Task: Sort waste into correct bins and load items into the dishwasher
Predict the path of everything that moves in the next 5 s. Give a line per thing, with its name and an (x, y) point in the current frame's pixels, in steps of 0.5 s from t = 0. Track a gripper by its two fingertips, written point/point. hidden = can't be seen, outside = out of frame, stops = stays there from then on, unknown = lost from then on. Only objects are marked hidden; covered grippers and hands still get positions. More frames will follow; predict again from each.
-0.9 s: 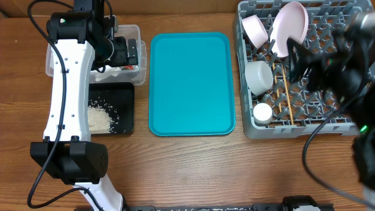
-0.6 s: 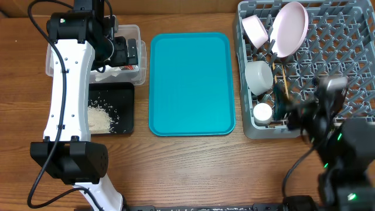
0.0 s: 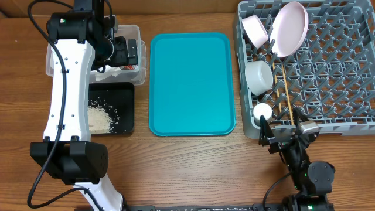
robot's left gripper: (106, 66)/(136, 60) (106, 66)/(136, 60) (106, 66)/(136, 60) (105, 66)/(136, 60) (93, 34)/(128, 34) (95, 76)/(130, 81) (105, 117)/(137, 119) (104, 124)/(136, 125) stops

